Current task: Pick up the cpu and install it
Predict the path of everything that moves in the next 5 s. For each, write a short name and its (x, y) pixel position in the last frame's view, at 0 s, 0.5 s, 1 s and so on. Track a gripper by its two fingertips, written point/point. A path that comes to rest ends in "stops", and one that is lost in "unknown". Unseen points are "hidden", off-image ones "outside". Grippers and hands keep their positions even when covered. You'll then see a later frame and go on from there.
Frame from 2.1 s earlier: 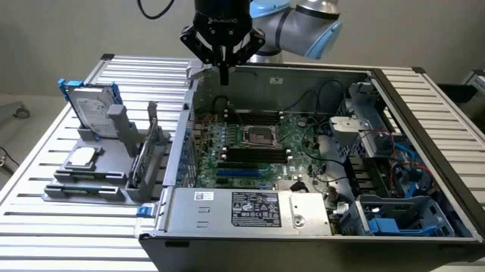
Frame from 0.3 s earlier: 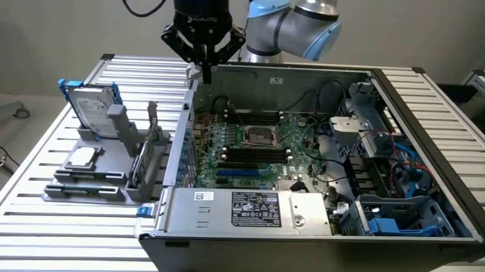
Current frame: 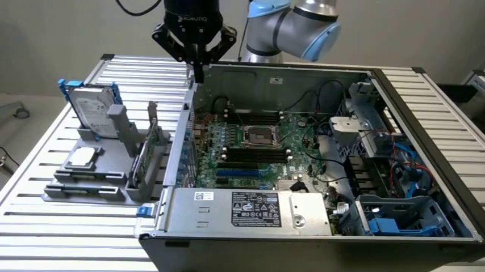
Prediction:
gripper: (199, 81)/(199, 81) (186, 80)/(186, 80) (173, 79)/(173, 79) (161, 78)/(160, 78) (148, 77)/(148, 77) (136, 76)/(135, 76) (123, 75)/(123, 75) (111, 75)/(111, 75) (100, 75)/(99, 75) (88, 75)/(87, 75) (76, 77)/(75, 77)

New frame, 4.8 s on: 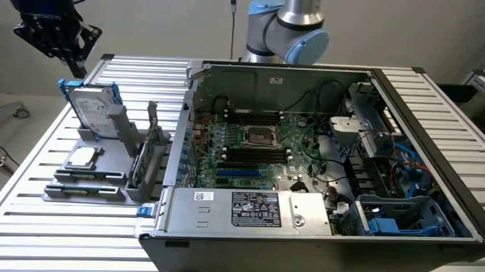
gripper: (81, 76)/(80, 76) (69, 78)/(68, 78) (63, 81)/(63, 81) (61, 86)/(60, 86) (59, 93)/(59, 93) (60, 94)/(60, 94) (60, 94)/(60, 94) (60, 94)/(60, 94) (63, 95)/(57, 94) (69, 95)/(50, 93) (73, 96)/(45, 94)

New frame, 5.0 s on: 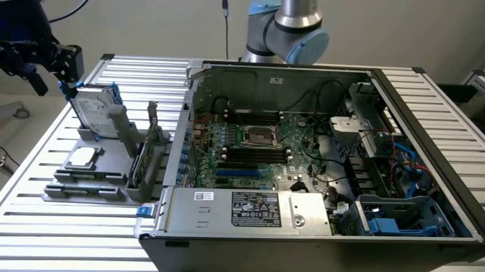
gripper: (73, 96)/(45, 94) (70, 100)/(42, 97) (69, 103)/(42, 101) (71, 107)/(44, 105) (73, 111)/(47, 109) (75, 116)/(49, 114) (77, 120)/(51, 118) (79, 124)/(54, 122) (81, 129)/(56, 127) (83, 132)/(58, 131) (84, 136)/(59, 134)

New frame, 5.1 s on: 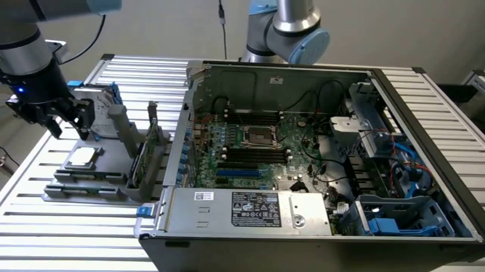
gripper: (84, 137)/(60, 135) (86, 141)/(61, 139) (87, 144)/(63, 142) (89, 147)/(65, 146) (90, 151)/(66, 149) (92, 154)/(68, 152) (93, 156)/(70, 155) stops

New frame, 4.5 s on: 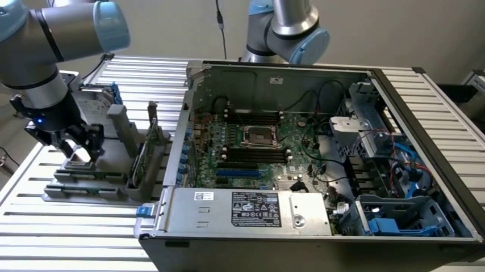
silver square CPU: (82, 156) (82, 156) (82, 156) (82, 156) (82, 156) (82, 156) (82, 156) (82, 156) (81, 155) (78, 150) (74, 144)
gripper: (94, 157)/(71, 155) (94, 158)/(72, 156) (95, 158)/(72, 156) (94, 158)/(72, 156) (93, 158)/(73, 157) (93, 158)/(73, 157) (93, 158)/(73, 157) (93, 158)/(73, 157) (93, 157)/(72, 155) (90, 153)/(70, 151) (86, 146)/(65, 145)

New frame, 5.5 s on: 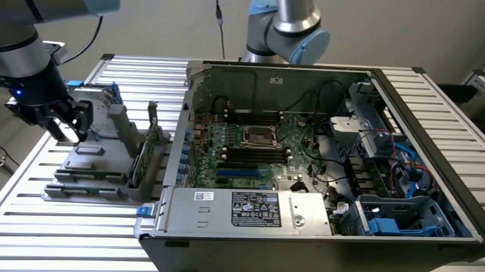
silver square CPU: (70, 137) (67, 130) (68, 122) (71, 113) (78, 104) (87, 97) (97, 92) (111, 92) (123, 90) (134, 84) (140, 80)
gripper: (83, 139)/(61, 138) (81, 132)/(58, 130) (81, 124)/(58, 122) (85, 116)/(60, 114) (92, 107)/(66, 105) (100, 98)/(74, 96) (112, 95)/(86, 92) (125, 95)/(99, 92) (137, 94)/(112, 91) (148, 87)/(122, 84) (160, 83)/(134, 80)

